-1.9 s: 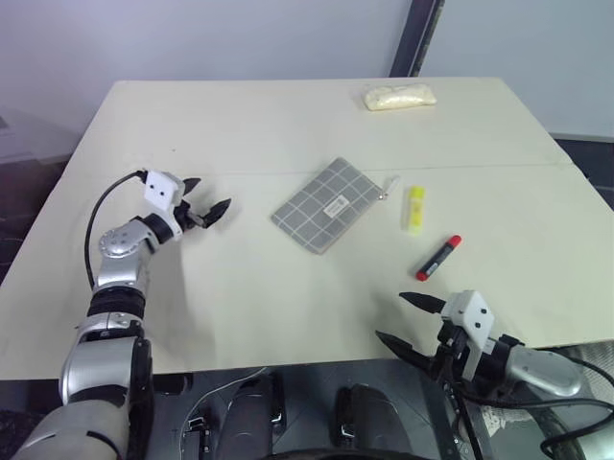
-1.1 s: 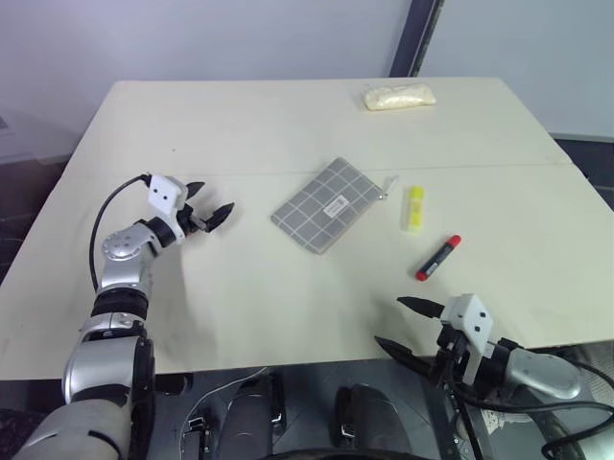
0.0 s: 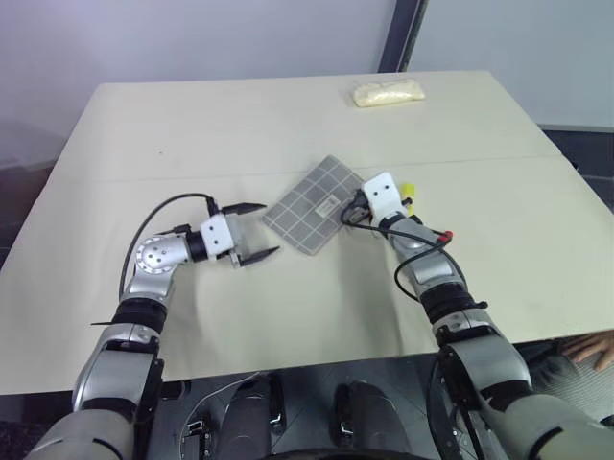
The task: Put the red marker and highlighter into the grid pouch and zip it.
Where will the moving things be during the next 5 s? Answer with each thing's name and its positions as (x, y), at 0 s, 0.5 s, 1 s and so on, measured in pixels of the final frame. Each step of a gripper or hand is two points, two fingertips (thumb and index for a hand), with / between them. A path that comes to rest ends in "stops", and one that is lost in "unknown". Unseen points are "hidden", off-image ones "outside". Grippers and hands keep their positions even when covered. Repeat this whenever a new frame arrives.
gray grid pouch: (319, 204) (315, 206) (311, 200) (309, 204) (306, 206) (309, 213) (313, 217) (319, 216) (324, 211) (316, 206) (317, 203)
left gripper: (268, 205)/(281, 246) (303, 219)/(305, 262) (314, 222)/(314, 237) (305, 222)/(306, 231) (288, 212)/(290, 217) (283, 210)/(287, 217) (292, 220)/(294, 226) (307, 231)/(308, 236) (315, 231)/(316, 236) (310, 226)/(311, 231) (312, 223)/(313, 228)
right gripper: (351, 210)/(369, 198) (344, 211)/(362, 199) (342, 213)/(360, 200) (336, 207)/(366, 187) (350, 214)/(384, 191) (352, 209)/(384, 195) (352, 220)/(371, 213) (337, 237)/(342, 235) (302, 248)/(308, 244) (327, 268)/(352, 245) (375, 217)/(414, 207)
human hand: (595, 370)/(573, 361) (589, 372)/(568, 364) (582, 396)/(568, 394) (572, 368)/(558, 366) (568, 350)/(554, 348) outside outside (576, 340)/(561, 338) (572, 358)/(556, 354) (575, 369)/(557, 363) (570, 362)/(552, 355)

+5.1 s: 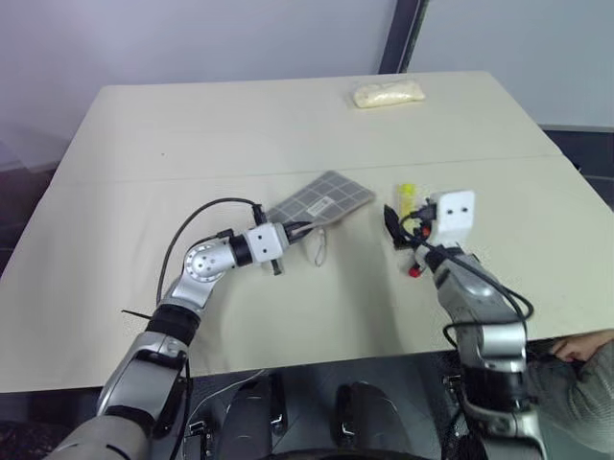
gray grid pouch: (318, 202) (314, 203) (313, 202) (314, 202) (316, 203) (318, 204) (325, 219) (321, 229) (323, 224) (332, 224) (339, 227)
yellow highlighter: (407, 206) (406, 205) (398, 201) (383, 192) (371, 211) (360, 231) (353, 234) (335, 236) hidden hidden hidden
red and black marker: (431, 253) (427, 252) (432, 255) hidden hidden (465, 279) (479, 288) stops
left gripper: (313, 222)/(314, 227) (309, 222)/(311, 226) (309, 221)/(310, 226) (310, 221)/(311, 226) (311, 222)/(312, 227) (312, 222)/(313, 228) (312, 233)/(313, 238) (305, 231)/(305, 238) (299, 225)/(300, 232) (308, 234)/(309, 241) (313, 236)/(314, 243)
right gripper: (385, 203)/(427, 197) (392, 206)/(421, 200) (385, 211)/(406, 206) (378, 207)/(395, 202) (369, 226)/(384, 217) (361, 244)/(373, 232) (350, 239)/(355, 225) (336, 242)/(339, 226) (311, 253)/(330, 202) (424, 270)/(482, 268) (451, 284)/(489, 280)
human hand: (568, 360)/(551, 353) outside outside (569, 349)/(554, 345) (571, 351)/(556, 346) (574, 353)/(559, 347) (579, 352)/(565, 345) (581, 349)/(567, 342) (576, 351)/(560, 345) (570, 360)/(554, 355) (572, 366)/(557, 359)

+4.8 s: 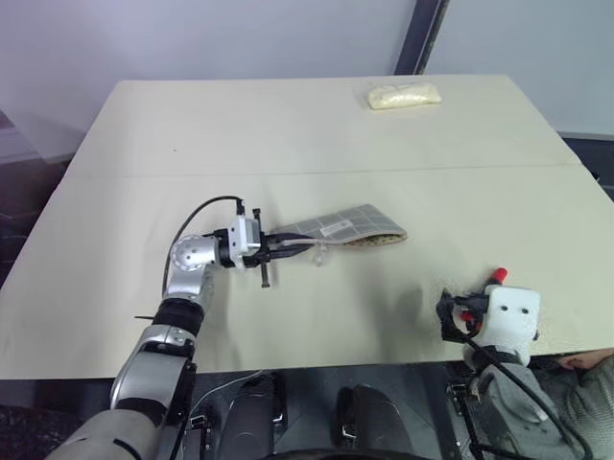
gray grid pouch: (340, 227) (338, 226) (337, 227) (337, 226) (338, 232) (340, 239) (345, 241) (349, 239) (350, 236) (352, 234) (348, 226)
red and black marker: (485, 293) (473, 279) (404, 262) (397, 254) (385, 254) (359, 252) hidden hidden hidden hidden hidden
left gripper: (314, 238)/(315, 244) (313, 234)/(314, 241) (314, 234)/(314, 240) (314, 232)/(315, 239) (317, 239)/(317, 245) (321, 246)/(321, 253) (326, 251)/(326, 257) (335, 252)/(335, 258) (331, 246)/(331, 251) (327, 239)/(328, 245) (290, 216)/(300, 229)
right gripper: (444, 287)/(495, 281) (462, 280)/(481, 278) (411, 277)/(422, 270) (406, 272)/(417, 263) (395, 265)/(401, 256) (369, 256)/(372, 246) (365, 265)/(385, 235) (356, 271)/(391, 232) (381, 264)/(403, 241) (407, 256)/(415, 249) (416, 263)/(433, 251)
human hand: (574, 368)/(558, 361) (570, 363)/(555, 356) (578, 355)/(564, 349) (588, 351)/(574, 345) (589, 350)/(576, 344) (587, 347)/(574, 341) (584, 353)/(572, 346) (579, 356)/(563, 349) (581, 354)/(566, 348) (583, 353)/(569, 346) (585, 349)/(572, 343)

